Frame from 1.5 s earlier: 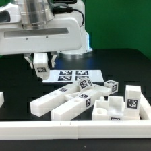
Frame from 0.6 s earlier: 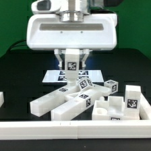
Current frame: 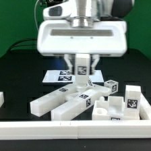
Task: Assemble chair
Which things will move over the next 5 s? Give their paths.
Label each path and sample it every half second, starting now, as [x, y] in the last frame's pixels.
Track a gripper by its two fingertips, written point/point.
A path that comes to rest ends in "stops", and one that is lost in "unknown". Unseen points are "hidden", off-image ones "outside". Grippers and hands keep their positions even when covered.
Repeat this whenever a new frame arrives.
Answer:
white chair leg: [82, 71] [92, 76] [101, 80] [104, 85] [103, 91] [101, 95] [100, 96] [99, 96] [100, 96] [103, 96] [103, 96]
gripper: [68, 73]/[81, 73] [92, 75]/[105, 75] [94, 81]/[107, 81] [97, 92]/[110, 92] [94, 97]/[106, 97] [94, 100]/[107, 99] [90, 100]/[109, 100] [86, 94]/[115, 92] [89, 95]/[118, 92] [97, 94]/[110, 94] [99, 94]/[110, 95]

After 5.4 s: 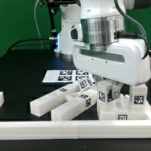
gripper: [105, 94]/[113, 97] [104, 93]/[115, 98] [93, 88]/[121, 91] [92, 90]/[121, 88] [96, 91]/[115, 88] [100, 90]/[112, 90] [103, 89]/[113, 91] [109, 89]/[113, 93] [111, 89]/[113, 94] [101, 89]/[121, 94] [97, 91]/[124, 93]

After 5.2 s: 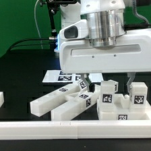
gripper: [95, 92]/[124, 92] [101, 92]/[116, 92] [103, 91]/[114, 93] [106, 90]/[111, 94] [105, 90]/[112, 96] [99, 90]/[123, 94] [95, 92]/[125, 92] [101, 93]/[116, 92] [102, 92]/[114, 93] [103, 91]/[111, 94] [107, 90]/[110, 94]

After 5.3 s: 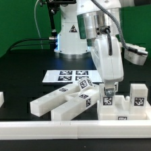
white chair leg: [107, 100] [107, 100] [107, 100] [107, 100] [107, 100] [106, 100] [107, 101] [108, 101] [107, 101] [105, 102] [104, 102]
white chair leg: [138, 99] [138, 99] [138, 99] [138, 99] [138, 99] [139, 99] [140, 99] [141, 100] [140, 101] [138, 102] [137, 103]
gripper: [108, 90]/[110, 94] [98, 90]/[116, 96] [93, 92]/[120, 94] [92, 94]/[122, 92] [101, 93]/[113, 93] [101, 92]/[112, 94] [105, 92]/[110, 95] [109, 92]/[110, 96] [108, 92]/[106, 96] [107, 87]/[106, 96] [108, 82]/[109, 90]

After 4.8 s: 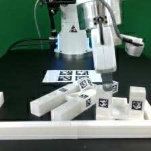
white chair leg: [104, 102] [104, 102] [104, 102] [104, 102] [104, 102] [104, 102] [105, 103] [107, 103] stops
white chair leg: [137, 103] [137, 103] [137, 103] [137, 103] [137, 103] [137, 103] [138, 103] [140, 103] stops
gripper: [107, 81]/[108, 89] [107, 81]/[112, 89] [100, 80]/[119, 83] [95, 81]/[122, 81] [87, 83]/[115, 82] [82, 81]/[110, 81] [83, 96]/[110, 98] [87, 101]/[115, 103] [90, 103]/[117, 104] [90, 108]/[118, 109] [92, 110]/[116, 111]

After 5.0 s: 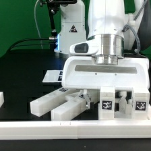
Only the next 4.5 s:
white chair leg: [107, 103] [108, 103] [108, 101] [108, 93] [106, 86] [103, 89] [100, 93] [101, 97] [99, 99] [100, 105]
white chair seat: [123, 114] [123, 114] [123, 113] [121, 104] [120, 92] [117, 88] [114, 85] [114, 86] [111, 87] [112, 93]
white chair leg: [140, 103] [141, 103] [141, 103] [141, 95] [139, 86] [136, 89] [133, 92] [133, 97] [129, 100] [130, 106]
gripper: [92, 110]/[116, 111] [99, 110]/[102, 110] [99, 110]/[101, 110] [99, 99]/[100, 99] [96, 82]/[98, 82] [91, 73]/[92, 73] [91, 78]/[92, 78] [95, 83]/[96, 83] [92, 84]/[93, 84] [92, 89]/[93, 89]

